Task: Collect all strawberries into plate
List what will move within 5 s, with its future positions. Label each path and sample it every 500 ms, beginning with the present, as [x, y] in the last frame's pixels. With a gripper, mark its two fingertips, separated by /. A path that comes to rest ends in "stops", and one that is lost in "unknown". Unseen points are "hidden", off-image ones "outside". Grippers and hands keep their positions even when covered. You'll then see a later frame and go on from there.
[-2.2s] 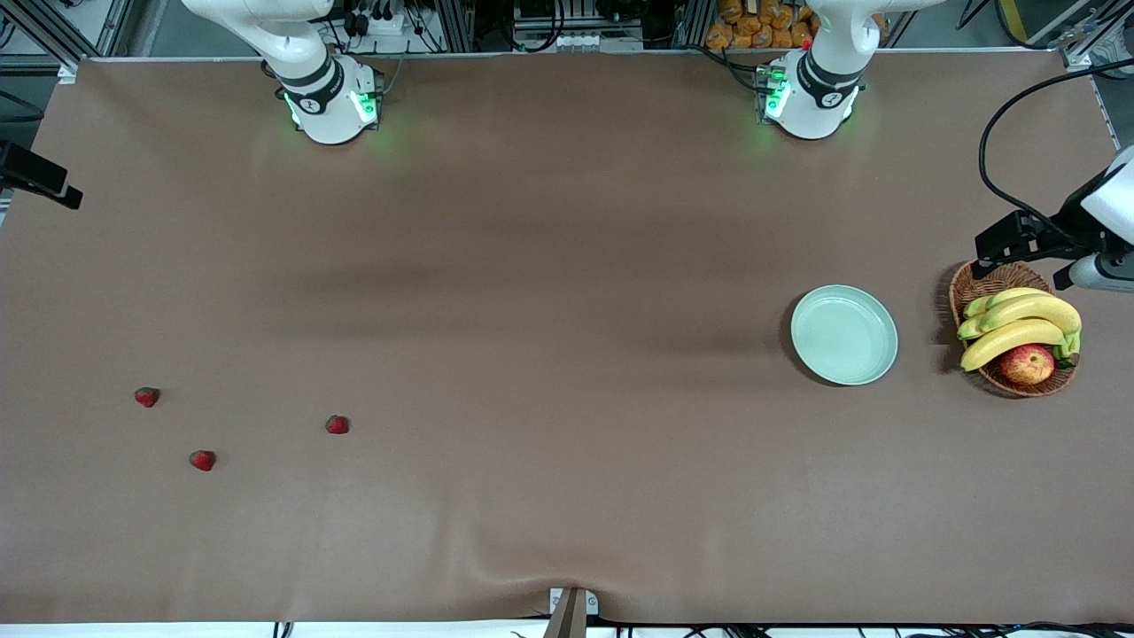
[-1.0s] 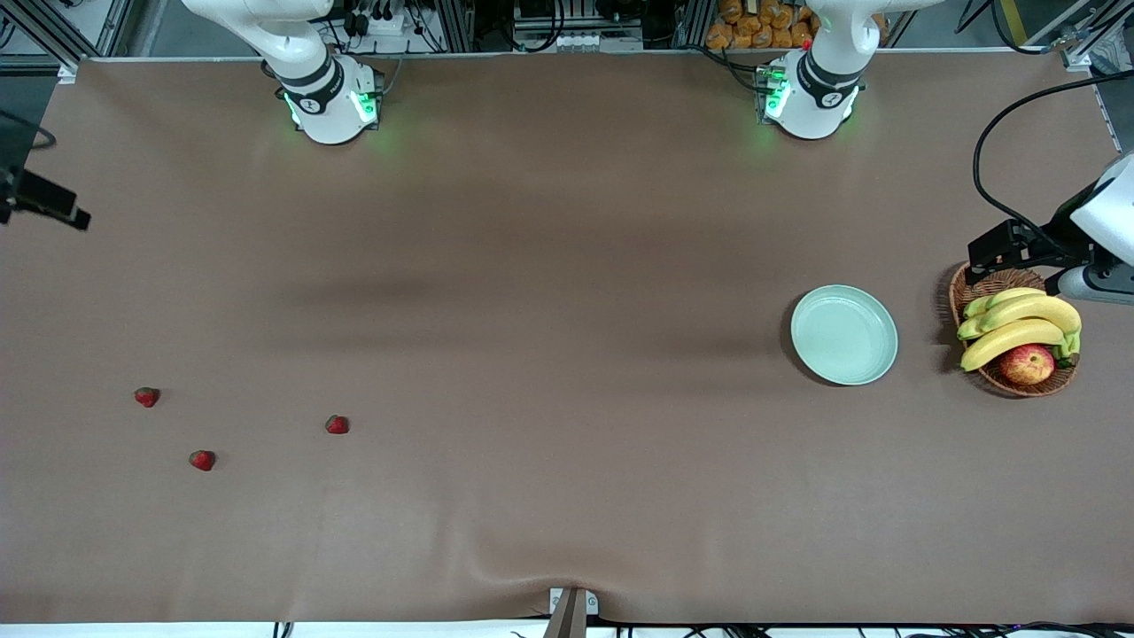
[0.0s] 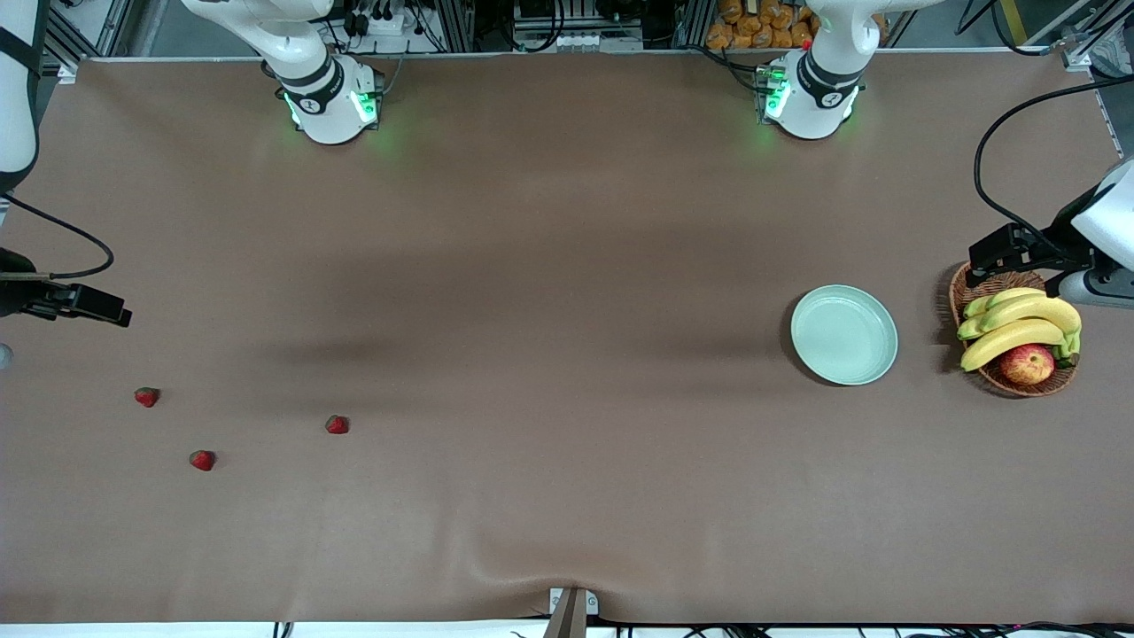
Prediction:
robot's left gripper: [970, 283]/[1043, 292] [970, 284]/[1043, 292] [967, 286]/[1040, 294] [966, 286]/[1038, 294] [962, 288]/[1032, 296] [961, 288]/[1031, 297] [960, 289]/[1030, 298] [956, 292]/[1025, 300] stops
robot's right gripper: [60, 313]/[126, 319] [60, 313]/[126, 319] [61, 314]/[127, 320] [77, 346]/[140, 352] [128, 397]/[180, 404] [255, 438]/[305, 435] [303, 446]/[350, 425] [302, 443]/[347, 417] [307, 444]/[350, 417] [321, 439]/[344, 424] [326, 436]/[341, 427]

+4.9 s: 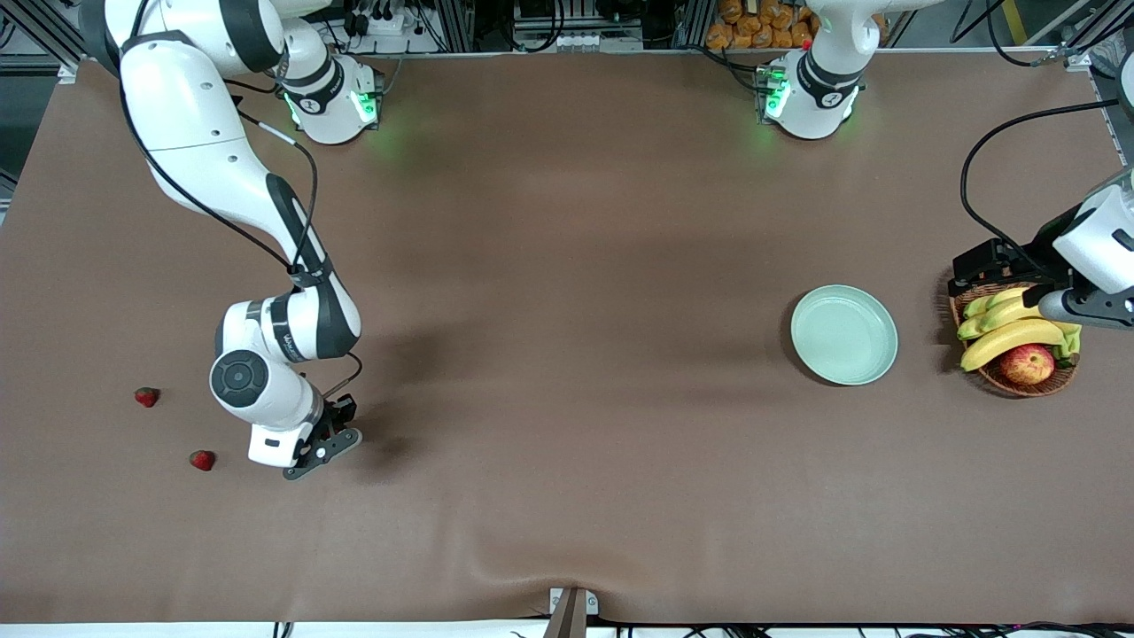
robot's left gripper: [952, 292]/[1020, 301] [948, 292]/[1016, 302] [938, 296]/[1005, 306] [939, 297]/[1006, 306] [936, 297]/[1003, 307] [901, 305]/[963, 317] [827, 311]/[884, 319] [705, 322]/[759, 325] [639, 328]/[690, 330] [625, 341]/[673, 342] [608, 338]/[654, 339]
robot's right gripper: [326, 436]/[340, 427] [332, 438]/[347, 430] [375, 437]/[389, 428] [460, 411]/[476, 405] [560, 360]/[576, 358] [626, 335]/[645, 335] [569, 367]/[617, 371] [392, 423]/[443, 430] [214, 447]/[267, 443] [178, 478]/[229, 452] [174, 475]/[221, 449]

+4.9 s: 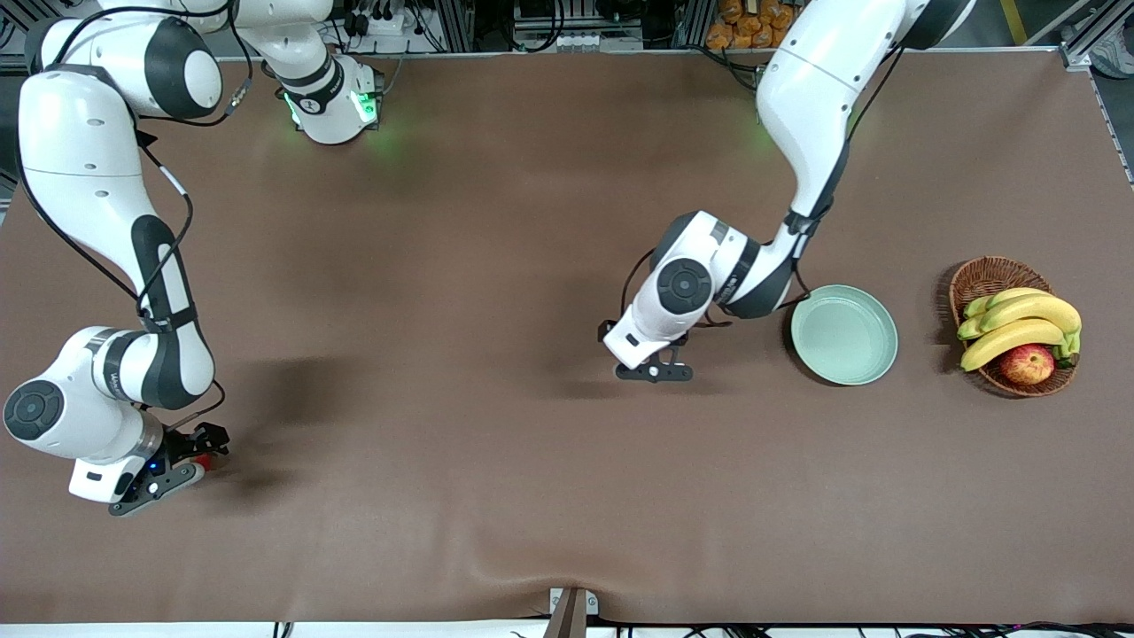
red strawberry: [202, 461] [202, 461] [205, 461] [227, 457] [282, 445] hidden hidden [624, 344] hidden [691, 337] hidden
robot's left gripper: [612, 341]/[658, 343] [618, 338]/[661, 340] [624, 337]/[658, 338] [631, 336]/[652, 337] [646, 347]/[661, 347] [754, 375]/[771, 375] [836, 365]/[852, 365] [832, 350]/[848, 350] [830, 350]/[851, 351] [809, 354]/[858, 357] [737, 344]/[787, 346]
robot's right gripper: [173, 476]/[221, 450] [178, 471]/[221, 449] [196, 465]/[212, 457] [220, 464]/[236, 455] [278, 449]/[293, 442] [357, 428]/[374, 425] [484, 396]/[501, 397] [578, 368]/[593, 373] [632, 331]/[645, 338] [635, 326]/[658, 339] [567, 371]/[606, 394]

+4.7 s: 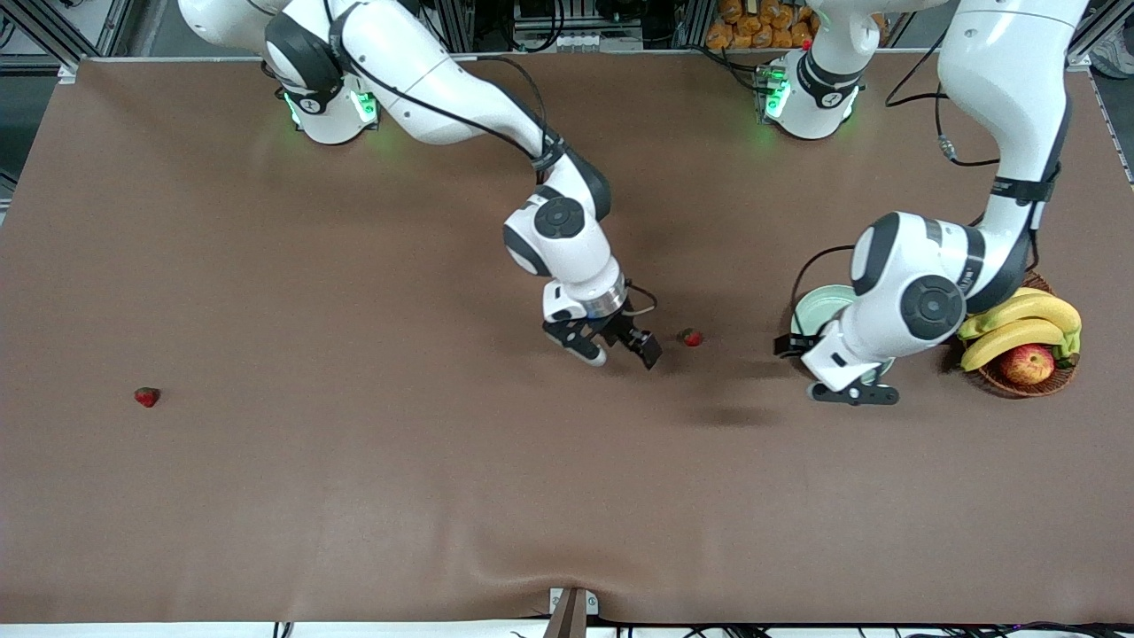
red strawberry: [147, 397] [147, 397] [147, 397] [147, 397] [147, 397] [147, 397] [147, 397] [147, 397] [148, 398] [163, 412] [288, 421]
robot's left gripper: [784, 354]/[834, 356] [703, 332]/[752, 333] [658, 331]/[704, 332] [666, 342]/[699, 342] [676, 344]/[691, 344] [703, 352]/[719, 352] [793, 351]/[811, 351] [810, 343]/[826, 344] [798, 341]/[825, 343] [799, 358]/[848, 361] [757, 358]/[812, 364]
robot's right gripper: [615, 344]/[650, 364] [504, 386]/[547, 408] [375, 388]/[424, 401] [229, 383]/[279, 387] [115, 386]/[164, 380] [118, 403]/[166, 395] [109, 394]/[157, 389] [119, 395]/[159, 391] [135, 396]/[154, 394] [147, 410]/[163, 408] [255, 443]/[271, 435]

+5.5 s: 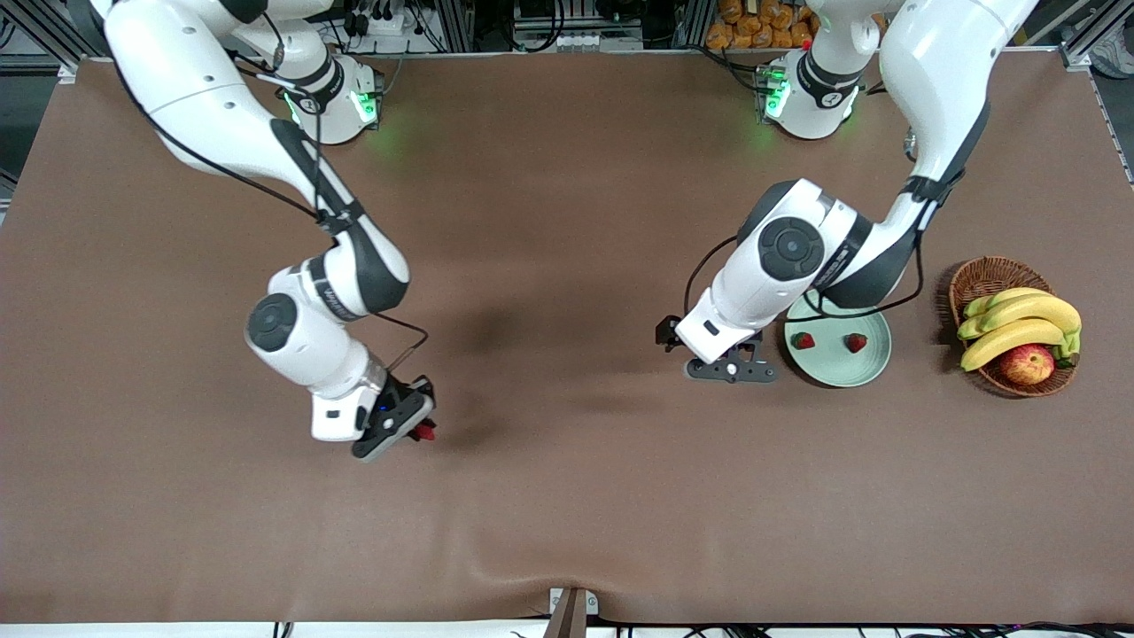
red strawberry: [423, 431] [489, 414] [555, 397] [556, 397] [556, 397] [556, 397] [556, 397] [556, 397] [556, 397] [556, 397] [561, 405]
robot's left gripper: [669, 348]/[720, 351] [638, 349]/[686, 353] [633, 354]/[681, 356] [628, 351]/[676, 354] [576, 359]/[624, 360] [545, 376]/[591, 376] [535, 386]/[581, 390] [536, 395]/[578, 400] [537, 398]/[571, 403] [543, 400]/[561, 403] [545, 409]/[562, 411]
robot's right gripper: [416, 436]/[429, 424] [518, 413]/[531, 403] [542, 403]/[563, 389] [465, 444]/[512, 421] [302, 467]/[354, 455] [206, 431]/[263, 426] [143, 325]/[209, 326] [106, 240]/[176, 242] [44, 195]/[116, 204] [41, 186]/[116, 192] [48, 177]/[122, 174]

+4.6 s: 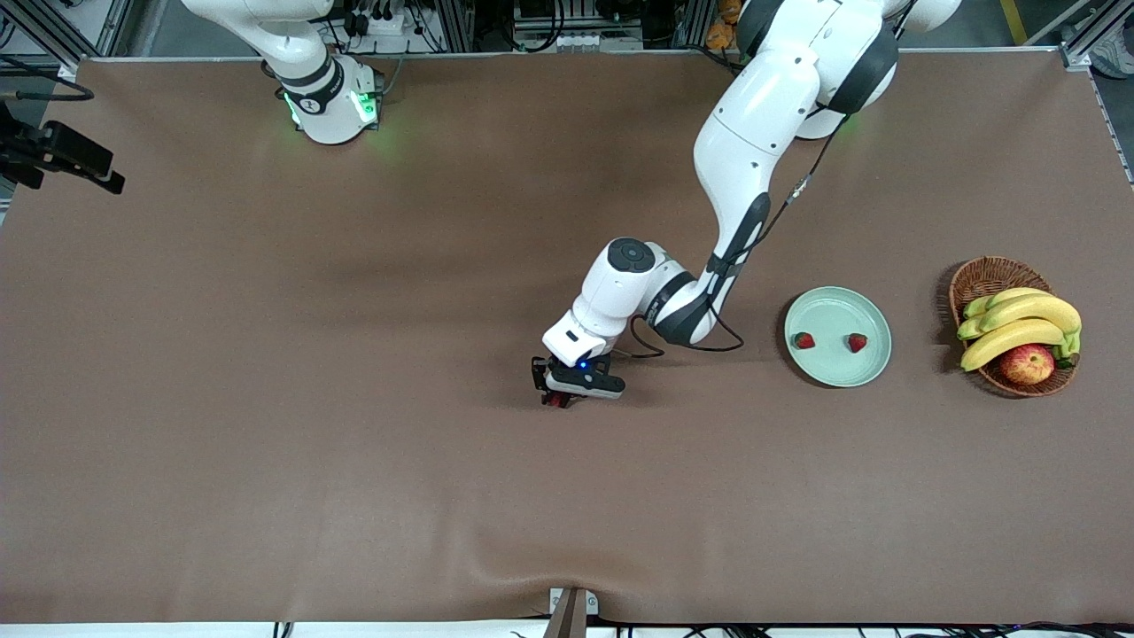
red strawberry: [556, 397] [567, 406] [602, 407] hidden hidden hidden hidden hidden hidden [840, 337] [840, 337]
robot's left gripper: [543, 401]/[559, 403] [549, 410]/[566, 412] [586, 409]/[603, 412] [657, 399]/[674, 402] [729, 371]/[747, 374] [804, 352]/[821, 355] [821, 341]/[840, 344] [814, 338]/[864, 347] [845, 355]/[903, 363] [872, 358]/[936, 366] [949, 323]/[1023, 329]
robot's right gripper: [46, 183]/[120, 187] [48, 182]/[122, 179] [71, 205]/[137, 206] [81, 211]/[146, 212] [86, 212]/[150, 212] stops

